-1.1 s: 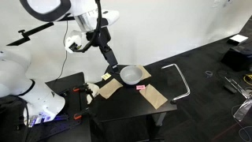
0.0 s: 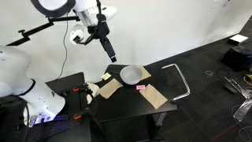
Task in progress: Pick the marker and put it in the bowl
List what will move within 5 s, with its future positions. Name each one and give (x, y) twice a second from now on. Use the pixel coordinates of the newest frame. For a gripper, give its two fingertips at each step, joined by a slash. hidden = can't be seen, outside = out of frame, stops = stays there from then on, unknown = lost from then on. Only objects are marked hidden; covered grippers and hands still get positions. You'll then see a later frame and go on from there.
gripper: (115, 61)/(110, 53) (107, 51)/(104, 44) (101, 53)/(102, 45) (101, 58)/(104, 49) (102, 62)/(106, 54) (106, 67)/(109, 59) (109, 68)/(111, 60) (110, 68)/(113, 61) (112, 70)/(114, 62) (111, 72)/(114, 64) (113, 75)/(116, 68)

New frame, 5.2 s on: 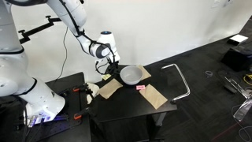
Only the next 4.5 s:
black marker: (117, 73) (117, 73) (118, 71) (122, 62) (126, 56) (132, 61) (133, 70) (132, 74) (131, 77) (131, 77)
gripper: (114, 76)/(117, 69) (116, 74)/(118, 71) (117, 70)/(117, 69) (118, 60)/(118, 59) (125, 56)/(125, 55) (130, 62)/(130, 61) (131, 71)/(132, 69) (131, 74)/(132, 70) (132, 72)/(134, 63) (132, 61)/(134, 52)

